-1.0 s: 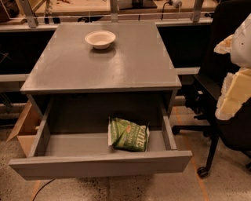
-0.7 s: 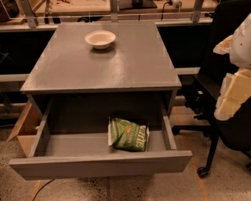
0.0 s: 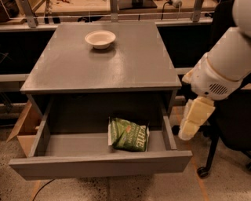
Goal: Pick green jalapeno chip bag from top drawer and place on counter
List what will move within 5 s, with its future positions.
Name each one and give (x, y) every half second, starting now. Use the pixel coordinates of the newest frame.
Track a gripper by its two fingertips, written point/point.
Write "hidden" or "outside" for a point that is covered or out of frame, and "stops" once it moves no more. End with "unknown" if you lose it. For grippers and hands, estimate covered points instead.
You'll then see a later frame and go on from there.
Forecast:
green jalapeno chip bag: (129, 135) (129, 135) (129, 135) (129, 135) (129, 135) (129, 135) (129, 135) (128, 135) (130, 133) (139, 127) (149, 113)
robot gripper: (184, 137)/(183, 80) (170, 141)/(173, 87) (157, 144)/(164, 95) (144, 145)/(154, 101) (130, 141)/(144, 103) (122, 143)/(136, 109) (118, 145)/(130, 113) (121, 140)/(128, 123) (130, 132)/(132, 128) (140, 126)/(144, 121) (152, 113)/(156, 108)

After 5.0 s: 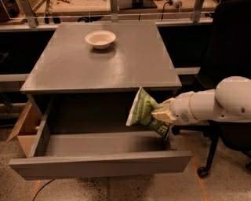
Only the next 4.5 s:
green jalapeno chip bag: (149, 113) (149, 112) (149, 100) (148, 83) (139, 70) (132, 64) (131, 63) (130, 64) stops
robot gripper: (152, 113)/(156, 108) (152, 112)/(157, 107) (152, 100)/(156, 93) (149, 83)/(153, 74) (140, 69)/(144, 60) (132, 63)/(135, 53) (130, 62)/(133, 53) (130, 66)/(134, 49) (131, 77)/(136, 38) (137, 78)/(144, 28)

